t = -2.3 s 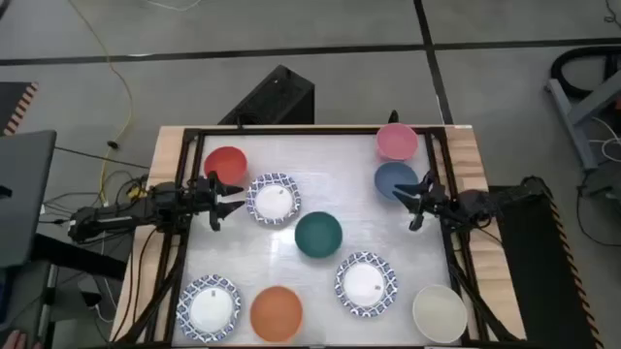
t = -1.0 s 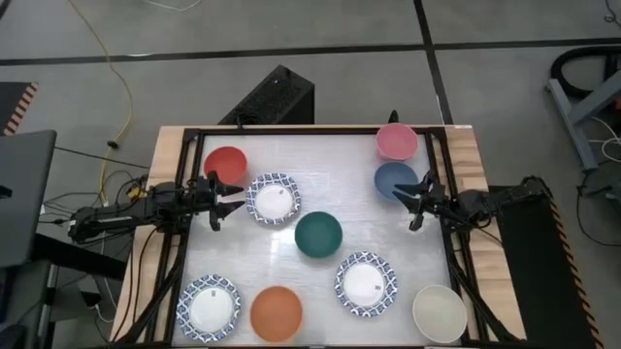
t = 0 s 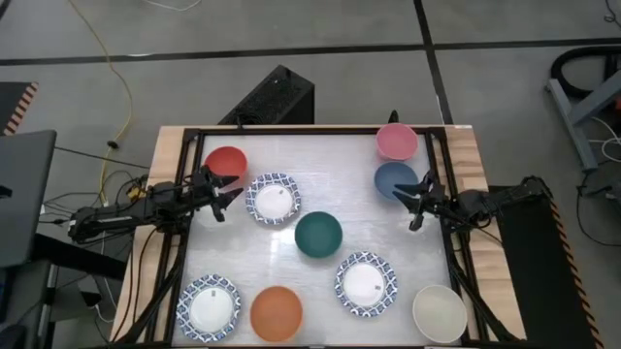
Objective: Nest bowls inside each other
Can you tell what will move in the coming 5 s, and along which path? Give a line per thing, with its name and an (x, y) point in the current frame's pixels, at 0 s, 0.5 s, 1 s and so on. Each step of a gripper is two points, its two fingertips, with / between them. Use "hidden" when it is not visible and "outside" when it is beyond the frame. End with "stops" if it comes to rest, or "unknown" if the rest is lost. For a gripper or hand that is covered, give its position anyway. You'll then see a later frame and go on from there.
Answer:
robot's left gripper: (239, 179)/(243, 189) (238, 177)/(242, 187) (239, 180)/(243, 189) (241, 185)/(243, 194) (238, 182)/(240, 193) (242, 172)/(247, 184) (242, 175)/(245, 187) (245, 190)/(246, 202) (255, 186)/(256, 197) (252, 191)/(254, 201) (242, 192)/(244, 203)
robot's right gripper: (391, 193)/(393, 186) (391, 192)/(393, 186) (391, 192)/(393, 186) (395, 186)/(397, 180) (405, 178)/(409, 165) (401, 168)/(410, 155) (404, 150)/(416, 139) (396, 162)/(408, 151) (383, 176)/(393, 164) (375, 182)/(385, 171) (367, 187)/(377, 176)

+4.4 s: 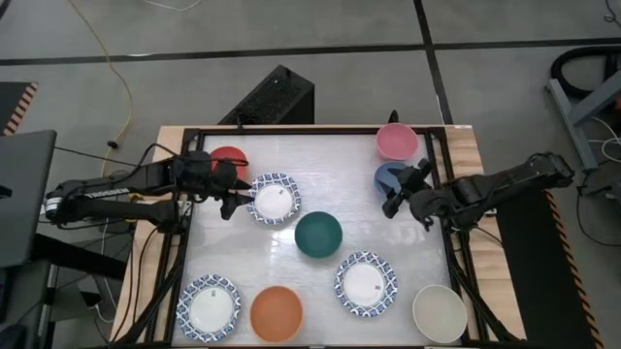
robot's left gripper: (251, 188)/(254, 198) (245, 191)/(247, 202) (235, 191)/(237, 202) (231, 183)/(232, 194) (241, 190)/(242, 201) (242, 194)/(242, 204) (240, 211)/(238, 221) stops
robot's right gripper: (376, 181)/(387, 169) (368, 187)/(378, 175) (364, 185)/(374, 173) (360, 178)/(370, 166) (361, 171)/(371, 160) (349, 188)/(356, 176) (357, 216)/(362, 202) (371, 246)/(375, 232) (366, 254)/(370, 240) stops

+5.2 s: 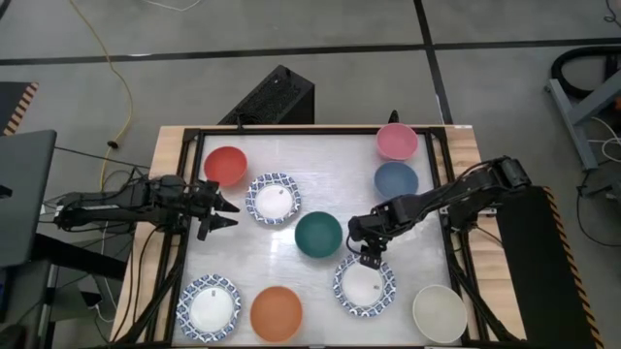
blue patterned paper plate: (364, 284) (364, 284) (364, 277) (365, 274) (339, 250) (297, 198) (278, 185) (273, 187) (273, 191) (271, 196) (271, 196)
robot's left gripper: (239, 212)/(238, 222) (239, 212)/(237, 223) (238, 212)/(237, 223) (239, 203)/(239, 214) (238, 199)/(239, 210) (236, 187)/(239, 198) (230, 180)/(234, 192) (221, 174)/(224, 186) stops
robot's right gripper: (362, 255)/(365, 242) (365, 261)/(368, 248) (366, 254)/(367, 251) (372, 253)/(372, 253) (352, 232)/(352, 232) (309, 176)/(309, 176) (292, 167)/(293, 167) (289, 172)/(290, 172) (289, 177)/(291, 175) (285, 181)/(289, 175) (287, 174)/(291, 168)

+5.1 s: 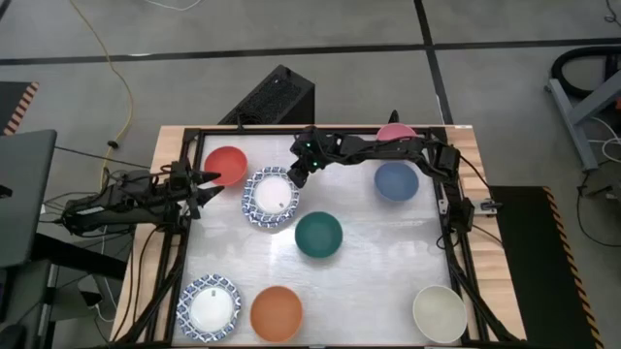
blue patterned paper plate: (271, 196) (274, 194) (274, 194) (277, 194) (276, 201) (274, 205) (273, 210) (273, 212) (272, 212) (271, 211) (270, 202)
blue patterned paper plate: (270, 202) (273, 200) (273, 200) (276, 199) (275, 205) (273, 208) (272, 212) (272, 214) (272, 214) (271, 213) (270, 204)
robot's right gripper: (287, 173)/(291, 167) (287, 176)/(291, 170) (287, 178)/(291, 173) (290, 178)/(294, 173) (289, 182)/(289, 182) (283, 182)/(283, 182) (283, 192)/(283, 191) (283, 191)/(286, 186) (278, 183)/(280, 178) (276, 196)/(278, 191) (280, 196)/(282, 190)

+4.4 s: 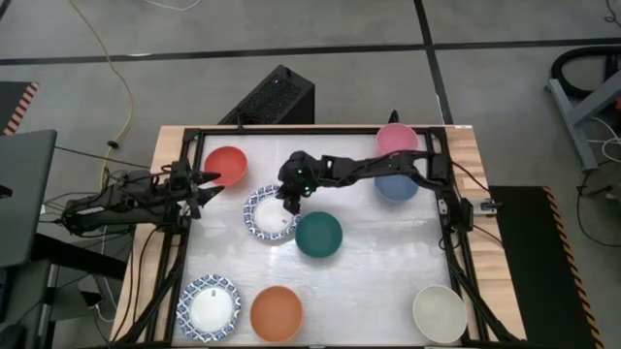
blue patterned paper plate: (272, 212) (270, 204) (268, 196) (267, 189) stops
blue patterned paper plate: (272, 214) (270, 206) (268, 197) (267, 190) stops
blue patterned paper plate: (209, 308) (209, 308) (209, 308) (209, 308) (209, 308) (209, 308) (209, 308) (209, 308) (209, 307) (214, 301) (229, 286)
robot's left gripper: (221, 176)/(224, 187) (225, 180)/(228, 191) (227, 183)/(229, 194) (241, 198)/(241, 208) (239, 241)/(235, 251) (223, 275)/(220, 286) (218, 273)/(215, 287) (216, 268)/(212, 286) (214, 268)/(212, 280) (212, 275)/(211, 276) (227, 264)/(227, 264)
robot's right gripper: (276, 197)/(278, 191) (280, 197)/(282, 191) (275, 190)/(278, 184) (277, 190)/(278, 183) (313, 224)/(312, 215) (326, 259)/(324, 249) (327, 263)/(326, 253) (326, 261)/(325, 251) (326, 261)/(325, 252) (326, 259)/(324, 249) (321, 241)/(322, 231)

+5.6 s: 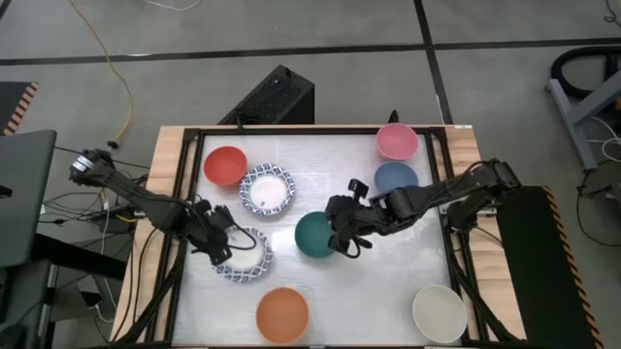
blue patterned paper plate: (242, 254) (246, 196) (251, 174) (262, 177) (266, 184) stops
robot's left gripper: (227, 235)/(227, 235) (225, 190)/(225, 190) (226, 169)/(226, 169) (239, 172)/(239, 172) (246, 181)/(246, 181) (245, 176)/(245, 176) (243, 175)/(246, 176) (241, 172)/(248, 177) (242, 168)/(248, 174) (239, 169)/(245, 175) (234, 174)/(240, 180)
robot's right gripper: (326, 217)/(329, 208) (326, 197)/(331, 189) (327, 183)/(332, 176) (328, 184)/(332, 176) (331, 182)/(335, 175) (331, 188)/(335, 181) (334, 196)/(337, 188) (311, 195)/(315, 187) (289, 184)/(292, 178) (291, 187)/(294, 180) (290, 189)/(293, 183)

